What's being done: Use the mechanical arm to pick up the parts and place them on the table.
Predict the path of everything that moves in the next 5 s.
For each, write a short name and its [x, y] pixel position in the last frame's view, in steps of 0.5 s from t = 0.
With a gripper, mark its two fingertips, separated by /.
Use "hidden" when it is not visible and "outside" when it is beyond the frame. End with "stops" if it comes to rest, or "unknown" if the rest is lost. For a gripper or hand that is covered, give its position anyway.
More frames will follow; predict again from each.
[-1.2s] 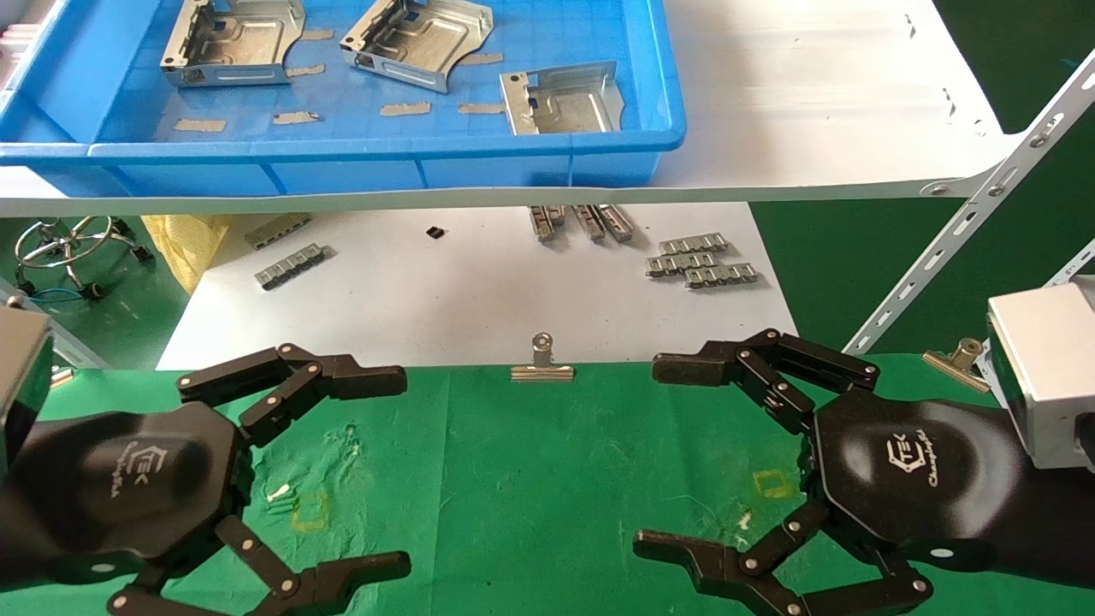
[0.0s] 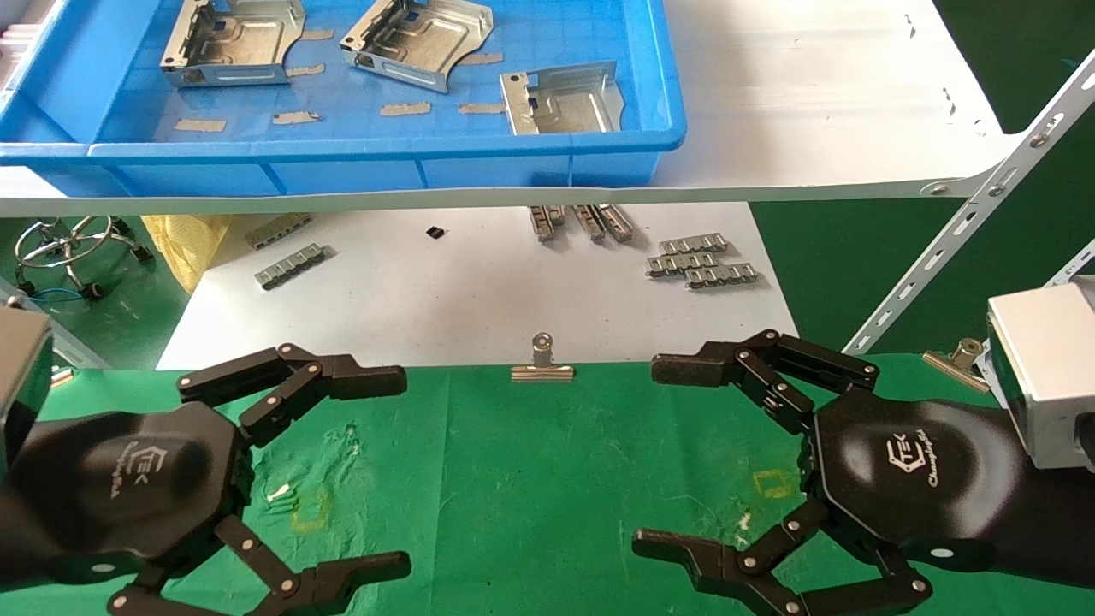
silver metal bracket: [417, 39] [417, 39] [417, 39] [417, 39] [417, 39] [417, 39] [417, 39] [417, 39] [418, 40] [428, 17] [448, 96]
robot's left gripper: [404, 541]/[400, 389] [404, 541]/[400, 389] [404, 541]/[400, 389] [407, 505]/[401, 349] [435, 47]/outside outside [423, 5]/outside [412, 9]/outside [402, 6]/outside outside [477, 10]/outside
robot's right gripper: [645, 545]/[651, 371] [635, 528]/[641, 382] [619, 486]/[623, 411] [615, 457]/[616, 436] [615, 451]/[616, 442] [615, 451]/[616, 442] [615, 453]/[616, 439] [617, 479]/[621, 417] [632, 522]/[638, 385] [644, 543]/[650, 372] [647, 547]/[652, 370]

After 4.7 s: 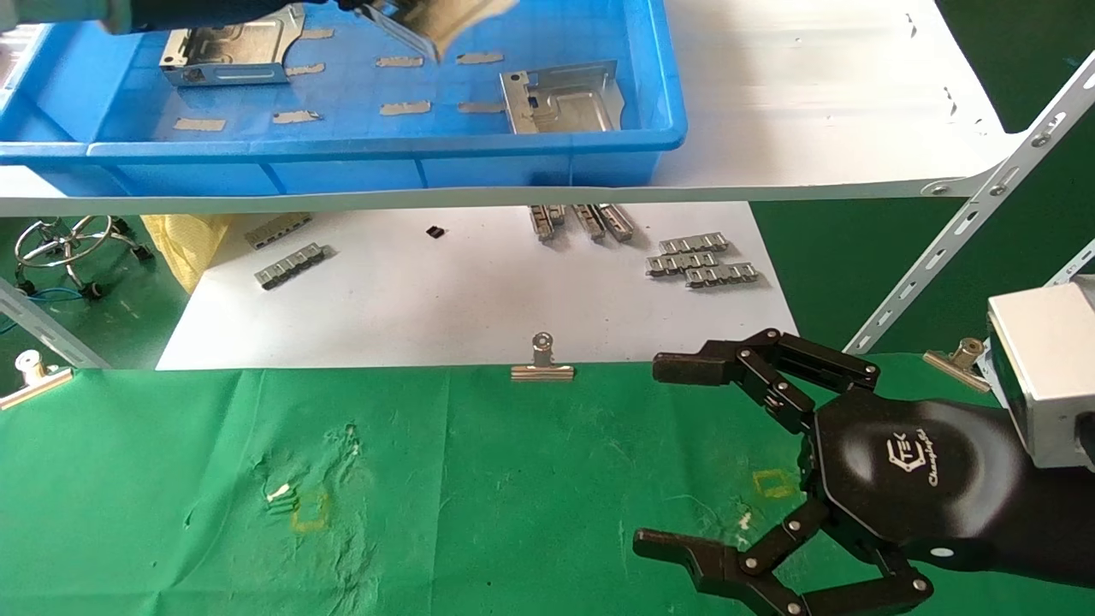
silver metal bracket: [435, 2] [457, 159] [370, 373] [328, 460] [294, 534] stops
robot's left gripper: outside [460, 88]/[456, 72] [380, 334]/[380, 318] [335, 457]/[337, 444] [320, 484]/[323, 471] [334, 438]/[333, 409] [344, 408]/[327, 355] [359, 416]/[339, 344] [381, 422]/[362, 337] [394, 442]/[379, 341] [402, 501]/[393, 368]

